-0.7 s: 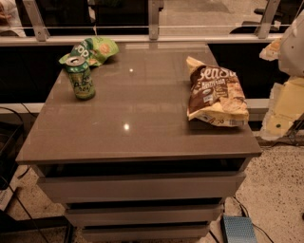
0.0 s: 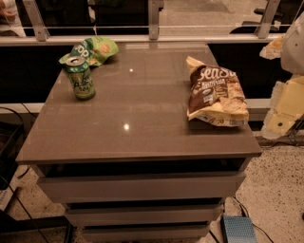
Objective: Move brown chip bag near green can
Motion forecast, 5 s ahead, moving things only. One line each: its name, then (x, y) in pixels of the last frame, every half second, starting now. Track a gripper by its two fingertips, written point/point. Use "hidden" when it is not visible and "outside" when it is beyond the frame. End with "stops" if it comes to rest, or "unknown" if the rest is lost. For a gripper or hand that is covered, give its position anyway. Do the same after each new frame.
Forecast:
brown chip bag: (217, 94) (217, 94) (217, 94) (217, 94) (217, 94) (217, 92) (214, 88) (209, 85) (182, 81) (149, 77) (122, 79)
robot gripper: (267, 136)/(261, 54) (243, 129)/(242, 53) (218, 122)/(223, 51) (203, 118)/(210, 54) (204, 121)/(209, 65) (203, 118)/(207, 74) (200, 104)/(204, 80) (194, 94)/(197, 83) (167, 88)/(170, 78) (133, 82)/(137, 72) (107, 84)/(111, 75)

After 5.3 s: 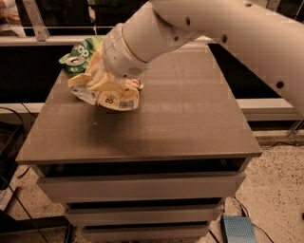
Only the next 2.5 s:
brown chip bag: (107, 82) (101, 91) (95, 100) (98, 106) stops
green can: (80, 78) (71, 79) (62, 81) (60, 82) stops
robot gripper: (93, 88)/(96, 78) (87, 100)/(91, 89) (82, 112)/(85, 101) (85, 136)/(67, 87) (111, 135)/(91, 68) (133, 127)/(114, 58)

